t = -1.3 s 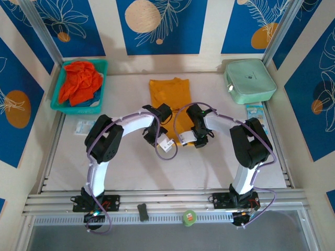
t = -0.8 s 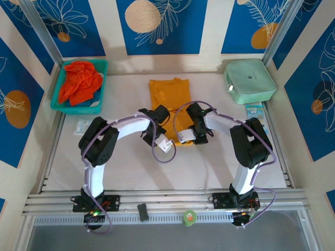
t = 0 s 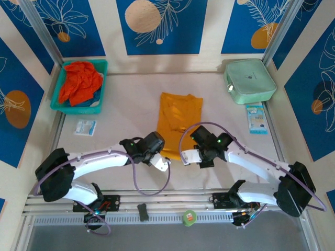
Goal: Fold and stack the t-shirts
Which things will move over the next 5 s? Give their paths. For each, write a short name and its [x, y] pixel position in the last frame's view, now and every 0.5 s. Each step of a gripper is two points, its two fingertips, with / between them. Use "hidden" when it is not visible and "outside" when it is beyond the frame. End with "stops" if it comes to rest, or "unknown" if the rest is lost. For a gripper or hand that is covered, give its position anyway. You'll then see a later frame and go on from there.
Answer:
mustard yellow t-shirt: [179, 128] [180, 130] [180, 123] [180, 121] [181, 119] [181, 119] [180, 119] [179, 115] [178, 112] [175, 103] [171, 90]
robot's left gripper: [156, 151]/[156, 151] [155, 150]/[155, 150] [161, 116]/[161, 116] [164, 107]/[164, 108] [167, 91]/[166, 103] [144, 57]/[156, 73] [133, 94]/[147, 101] [152, 123]/[163, 128] [161, 127]/[165, 129] [156, 111]/[159, 112] [149, 97]/[152, 98]
robot's right gripper: [199, 159]/[199, 159] [201, 154]/[201, 154] [204, 120]/[204, 120] [202, 110]/[202, 110] [200, 107]/[206, 97] [211, 74]/[226, 68] [209, 111]/[217, 113] [199, 125]/[207, 127] [199, 126]/[199, 126] [193, 111]/[193, 111] [187, 95]/[187, 95]

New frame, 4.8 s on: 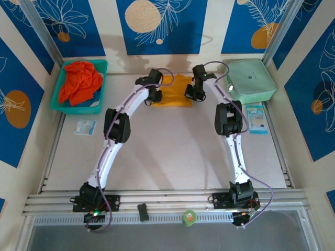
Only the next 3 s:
robot's left gripper: [153, 99]/[156, 100] [144, 96]/[153, 96] [139, 80]/[152, 82] [124, 67]/[143, 71] [103, 104]/[124, 108] [99, 125]/[118, 128] [98, 115]/[116, 117]
robot's right gripper: [189, 99]/[189, 99] [185, 94]/[190, 96] [190, 80]/[205, 86] [199, 80]/[217, 86] [211, 109]/[229, 111] [211, 124]/[228, 123] [212, 114]/[229, 113]

